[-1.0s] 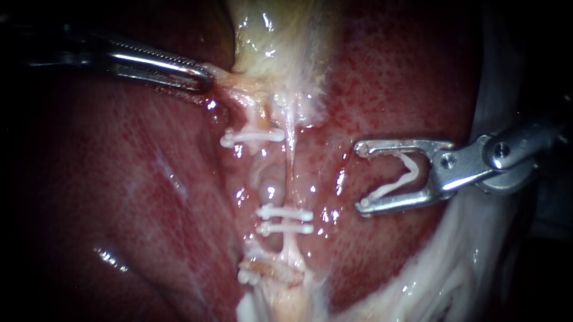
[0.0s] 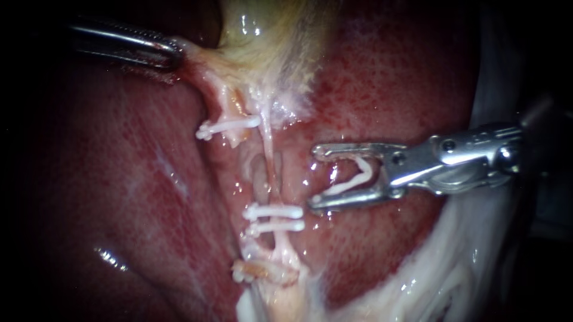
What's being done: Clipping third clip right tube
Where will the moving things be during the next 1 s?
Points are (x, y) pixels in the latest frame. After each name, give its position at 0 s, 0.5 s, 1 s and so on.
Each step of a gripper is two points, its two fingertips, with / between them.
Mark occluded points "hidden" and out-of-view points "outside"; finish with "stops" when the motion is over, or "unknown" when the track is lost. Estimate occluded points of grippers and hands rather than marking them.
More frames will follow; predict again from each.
white surgical clip: (345, 175) (278, 176) (275, 159)
right gripper: (312, 150)/(308, 204) (256, 155)/(244, 200) (244, 143)/(237, 182)

